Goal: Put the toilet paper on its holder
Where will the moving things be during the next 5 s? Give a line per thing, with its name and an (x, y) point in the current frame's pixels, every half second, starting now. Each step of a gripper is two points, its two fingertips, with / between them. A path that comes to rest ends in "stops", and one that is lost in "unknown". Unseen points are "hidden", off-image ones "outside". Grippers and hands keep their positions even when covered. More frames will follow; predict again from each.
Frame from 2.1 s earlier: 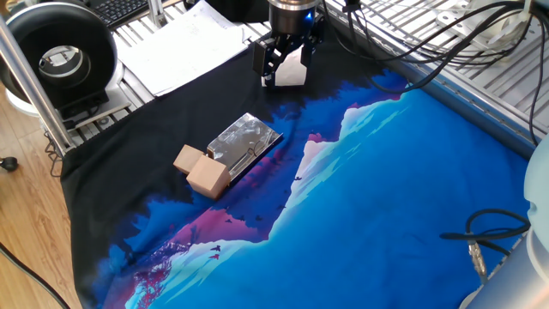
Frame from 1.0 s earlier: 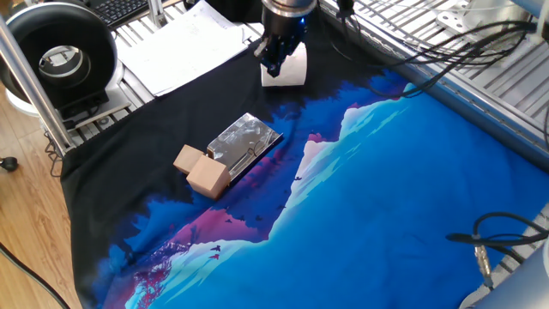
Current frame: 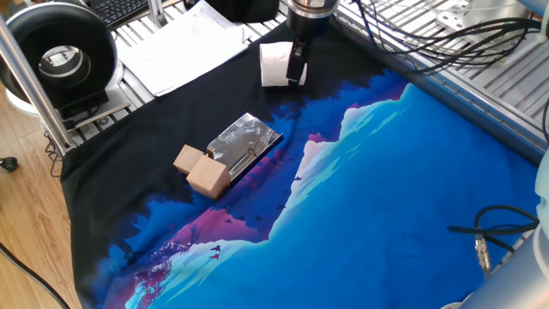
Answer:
gripper: (293, 84)/(303, 57) (289, 76)/(298, 47) (284, 72)/(298, 45) (295, 69)/(303, 38) (301, 66)/(304, 38) (301, 67)/(302, 40) (296, 66)/(301, 39) (305, 64)/(305, 38) (303, 64)/(302, 38) (295, 59)/(293, 33) (288, 60)/(287, 34)

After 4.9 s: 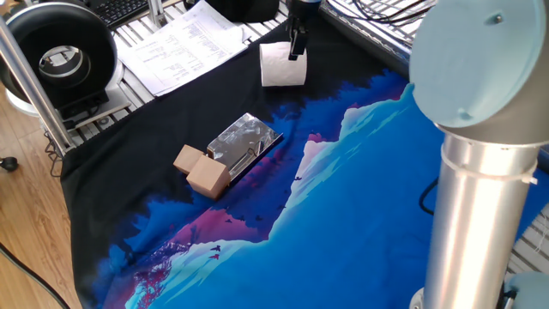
white toilet paper roll: (283, 64) (279, 64) (279, 63) (278, 63) (278, 63) (276, 61) (281, 62) (290, 58) (269, 76) stops
gripper: (290, 59)/(289, 34) (282, 61)/(281, 36) (276, 65)/(277, 41) (271, 68)/(273, 45) (272, 67)/(271, 42) (269, 67)/(267, 44) (269, 66)/(269, 51) (283, 60)/(281, 42) (285, 60)/(284, 44) (281, 65)/(280, 42) (273, 71)/(275, 49)

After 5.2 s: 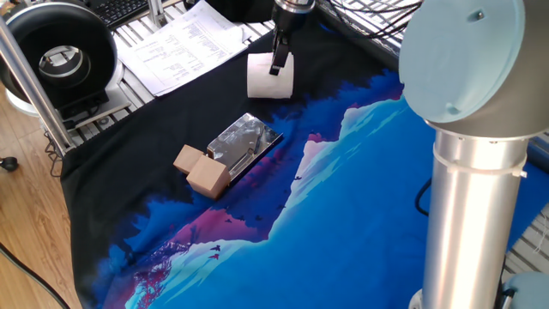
white toilet paper roll: (270, 76) (271, 76) (272, 73) (279, 69) (283, 70) stops
gripper: (271, 74)/(273, 52) (273, 79)/(275, 56) (270, 83)/(272, 64) (278, 77)/(278, 61) (285, 71)/(284, 56) (286, 71)/(284, 56) (282, 76)/(279, 53) (281, 79)/(279, 57) (279, 80)/(278, 58) (278, 88)/(276, 64) (282, 82)/(276, 56)

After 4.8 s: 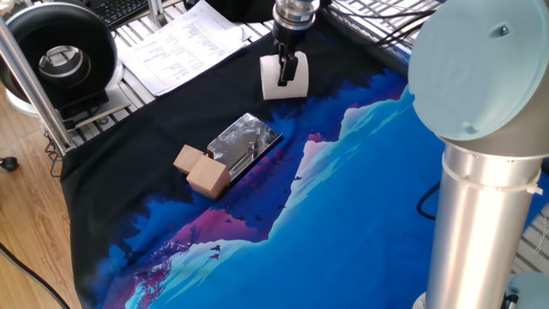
white toilet paper roll: (285, 76) (283, 72) (290, 66) (291, 68) (293, 71) (293, 76) (283, 84) (277, 87) (274, 88) (271, 96) (269, 102)
gripper: (281, 84)/(276, 59) (279, 78)/(275, 60) (286, 74)/(282, 58) (289, 74)/(284, 59) (294, 75)/(285, 60) (296, 80)/(284, 66) (287, 89)/(276, 74) (278, 95)/(266, 80) (278, 96)/(264, 81) (276, 104)/(262, 88) (274, 110)/(260, 94)

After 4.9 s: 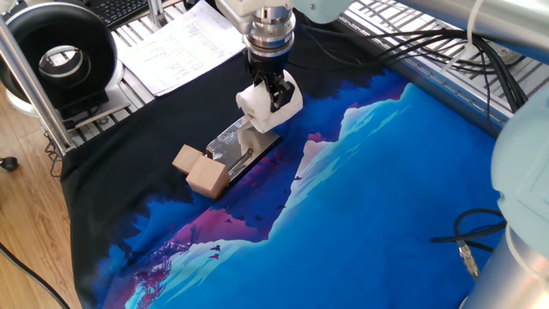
white toilet paper roll: (269, 101) (269, 103) (269, 105) (270, 107) (270, 109) (268, 110) (266, 111) (263, 113) (254, 118) (246, 123) (248, 125)
gripper: (274, 109)/(260, 93) (273, 112)/(259, 96) (273, 114)/(259, 97) (275, 115)/(261, 98) (274, 117)/(261, 100) (272, 119)/(259, 102) (270, 120)/(257, 103) (268, 121)/(253, 104) (260, 126)/(244, 109) (253, 131)/(238, 114) (254, 134)/(240, 116)

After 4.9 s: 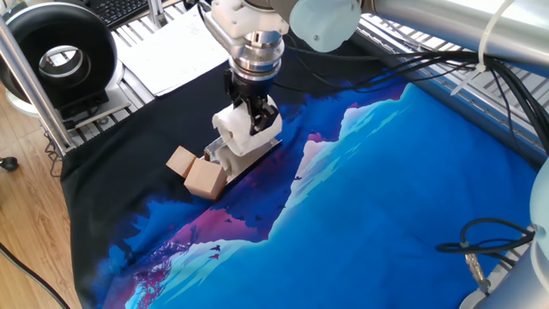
white toilet paper roll: (247, 125) (250, 124) (254, 120) (255, 120) (256, 122) (257, 126) (256, 128) (253, 130) (249, 135) (247, 139) (245, 141)
chrome toilet paper holder: (241, 149) (242, 149) (242, 149) (241, 149) (243, 152) (244, 156) (244, 158) (244, 159) (245, 161) stops
large wooden cube: (206, 179) (206, 179) (206, 179) (206, 179) (206, 182) (206, 184) (206, 185) (204, 187) (204, 188) stops
gripper: (254, 133)/(239, 116) (254, 134)/(240, 116) (260, 128)/(245, 111) (261, 127)/(246, 110) (262, 129)/(246, 113) (265, 135)/(248, 119) (265, 136)/(248, 120) (260, 138)/(244, 122) (257, 144)/(240, 127) (257, 147)/(239, 131) (255, 148)/(237, 133)

